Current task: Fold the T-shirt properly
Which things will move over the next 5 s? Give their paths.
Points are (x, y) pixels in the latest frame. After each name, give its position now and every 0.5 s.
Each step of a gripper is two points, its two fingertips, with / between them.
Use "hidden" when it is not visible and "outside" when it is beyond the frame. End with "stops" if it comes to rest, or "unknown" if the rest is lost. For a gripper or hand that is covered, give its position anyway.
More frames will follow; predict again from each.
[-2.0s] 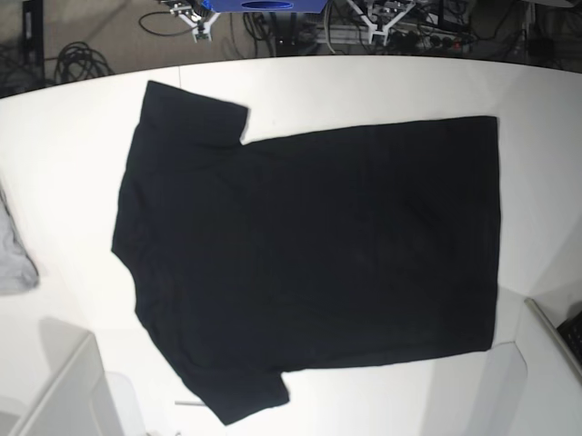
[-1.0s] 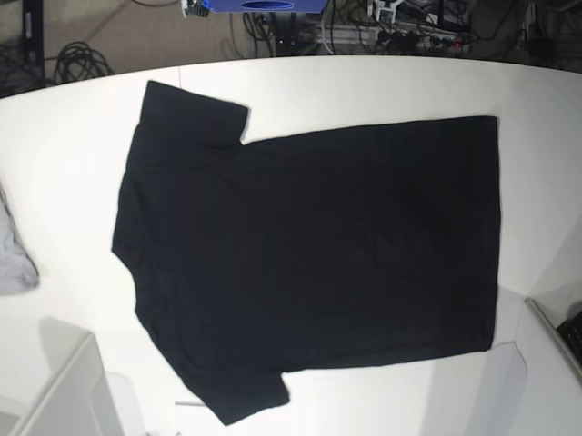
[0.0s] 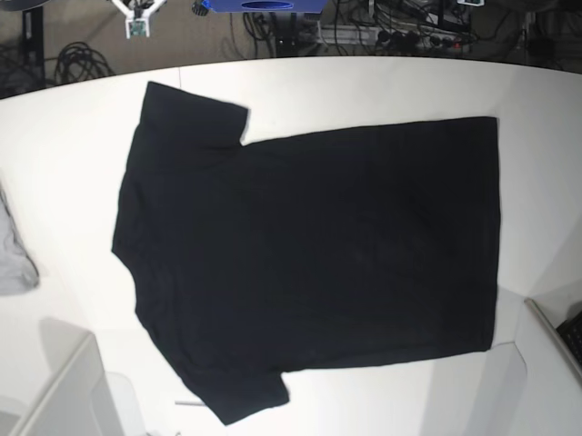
robot's left gripper: (451, 10)/(451, 10) (495, 74)/(495, 74) (516, 102)/(516, 102) (517, 105)/(492, 111) (547, 105)/(521, 110) (545, 104)/(519, 108) (546, 108)/(520, 113) (531, 107)/(507, 114) (498, 132)/(476, 139) (484, 147)/(462, 155) (471, 144)/(471, 144)
robot's right gripper: (151, 15)/(151, 15) (132, 100)/(132, 100) (124, 137)/(103, 122) (120, 139)/(103, 122) (140, 134)/(124, 121) (154, 135)/(138, 123) (166, 135)/(148, 124) (165, 127)/(165, 127) stops

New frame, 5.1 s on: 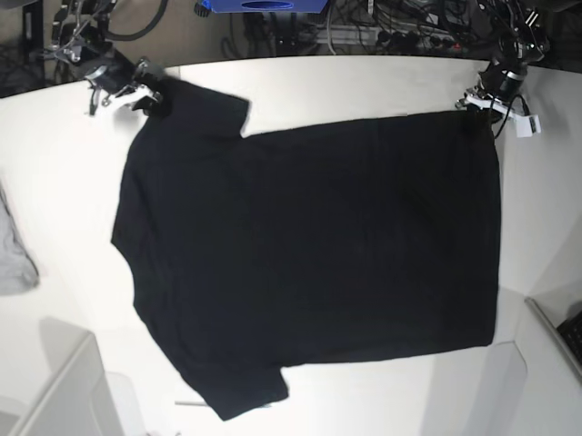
black T-shirt: (303, 242) (308, 215) (313, 195) (313, 200) (315, 227) (317, 235) (317, 238) stops
robot's left gripper: (471, 139)/(471, 139) (471, 107)/(471, 107) (490, 102)/(490, 102) (482, 125)/(482, 125) (500, 151)/(500, 151) (508, 169)/(508, 169) (512, 184)/(511, 184) (497, 192)/(496, 192) (500, 204)/(500, 204) (510, 195)/(492, 205) (561, 175)/(535, 191)
robot's right gripper: (157, 119)/(157, 118) (156, 88)/(155, 87) (159, 90)/(158, 90) (158, 134)/(157, 134) (158, 181)/(157, 181) (155, 205)/(154, 205) (159, 225)/(158, 225) (163, 228)/(162, 227) (160, 228)/(159, 228) (162, 238)/(149, 226) (118, 204)/(106, 190)

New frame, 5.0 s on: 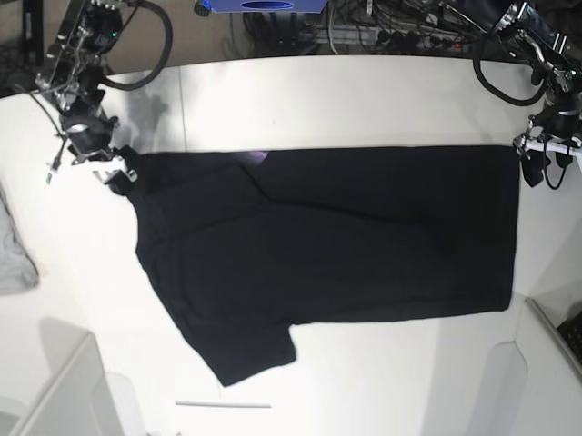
black T-shirt: (317, 242) (317, 242) (317, 242) (317, 242) (317, 242) (318, 228) (319, 207) (321, 186) (323, 169) stops
robot's left gripper: (559, 171)/(533, 187) (529, 134)/(504, 148) (522, 157)/(499, 172) (513, 168)/(502, 176) (498, 173)/(496, 174) (504, 162)/(502, 163) (510, 131)/(508, 132) (512, 114)/(510, 115) (513, 96)/(511, 96) (517, 94)/(507, 97) (546, 93)/(518, 105)
robot's right gripper: (118, 200)/(106, 186) (137, 169)/(124, 143) (130, 183)/(119, 157) (131, 191)/(120, 164) (129, 179)/(129, 178) (126, 163)/(125, 161) (122, 137)/(121, 135) (122, 118)/(121, 116) (121, 105)/(120, 104) (125, 114)/(114, 98) (85, 121)/(75, 103)

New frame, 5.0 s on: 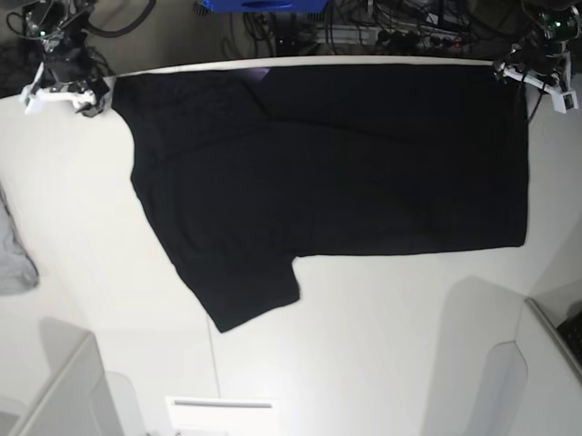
robot's left gripper: (540, 94)/(511, 105) outside/(560, 123) (560, 161)/(559, 161) (541, 179)/(541, 179) (538, 170)/(538, 170) (538, 171)/(538, 171) (539, 171)/(538, 171) (538, 175)/(537, 175) (564, 209)/(527, 216) (534, 235)/(498, 241) (525, 247)/(491, 256)
robot's right gripper: (87, 119)/(77, 101) (117, 192)/(102, 178) (141, 237)/(125, 223) (159, 281)/(136, 263) (185, 296)/(159, 283) (198, 297)/(171, 285) (207, 293)/(184, 286) (194, 285)/(192, 285) stops

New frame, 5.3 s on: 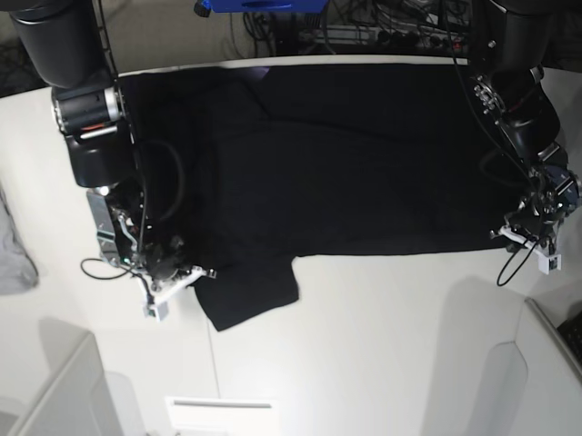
black T-shirt: (323, 169) (322, 168) (321, 168) (319, 166) (319, 160) (316, 149) (316, 138) (313, 129) (312, 125) stops
robot's left gripper: (514, 246)/(504, 249) (510, 248)/(509, 248) (517, 229)/(516, 229) (528, 235)/(526, 235) (528, 225)/(526, 225) (533, 210)/(531, 210) (534, 185)/(532, 185) (533, 167)/(532, 167) (532, 158)/(530, 157) stops
robot's right gripper: (194, 284)/(193, 284) (194, 286)/(193, 285) (198, 290)/(197, 290) (184, 285)/(183, 285) (168, 270)/(167, 269) (161, 251)/(160, 250) (144, 234)/(143, 233) (151, 209)/(150, 209) (136, 195)/(135, 194) (141, 176)/(139, 175) (129, 167)/(128, 167)

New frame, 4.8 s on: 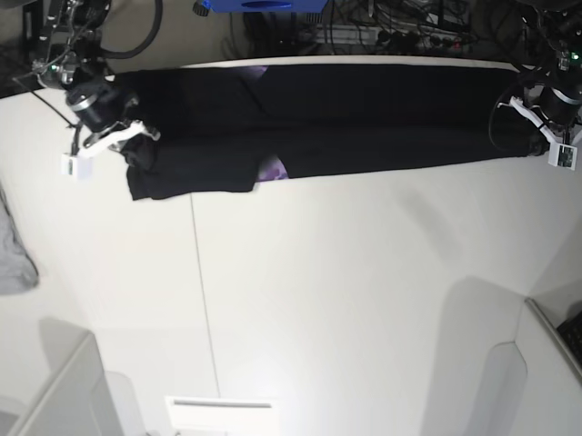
black T-shirt: (313, 123) (315, 121) (318, 119) (320, 117) (320, 117) (318, 125) (315, 136) (312, 146) stops
robot's left gripper: (532, 155)/(531, 155) (532, 149)/(530, 149) (527, 135)/(526, 135) (522, 121)/(520, 121) (537, 123)/(507, 118) (497, 131)/(497, 131) (484, 142)/(484, 142) (495, 152)/(494, 152) (538, 145)/(538, 145) (543, 131)/(507, 141) (524, 137)/(495, 145)
robot's right gripper: (141, 172)/(140, 171) (133, 149)/(133, 149) (135, 138)/(134, 137) (136, 133)/(135, 133) (142, 130)/(126, 121) (155, 143)/(155, 143) (145, 154)/(145, 154) (139, 172)/(139, 172) (142, 180)/(142, 180) (145, 174)/(145, 174) (145, 173)/(145, 173)

